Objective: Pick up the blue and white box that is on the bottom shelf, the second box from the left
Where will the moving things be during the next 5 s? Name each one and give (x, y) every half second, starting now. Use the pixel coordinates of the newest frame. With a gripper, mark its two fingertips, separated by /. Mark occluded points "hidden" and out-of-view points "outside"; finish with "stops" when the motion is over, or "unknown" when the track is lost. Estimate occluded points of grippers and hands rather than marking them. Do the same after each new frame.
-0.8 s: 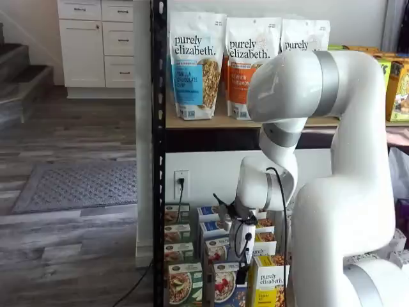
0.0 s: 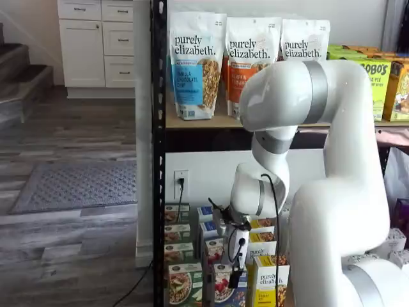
robot gripper with black fingers: (232, 288)/(238, 279) (231, 285)/(236, 277) (230, 282)/(235, 274) (230, 282)/(234, 274) (230, 284)/(234, 276) (229, 286)/(233, 278) (229, 287)/(233, 279) (228, 288)/(232, 281) (228, 289)/(231, 282) stops

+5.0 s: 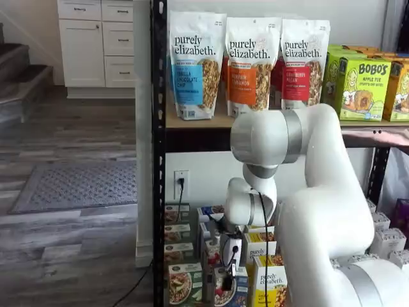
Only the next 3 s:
blue and white cereal box: (230, 292) (233, 296) (235, 300) (236, 300) (236, 298) (238, 287) (242, 276)
robot gripper with black fingers: (226, 290)/(231, 284) (230, 294)/(234, 287) (232, 297)/(236, 290) (233, 296)/(237, 289) (233, 294)/(238, 287) (235, 282)/(239, 276) (239, 270)/(243, 264)

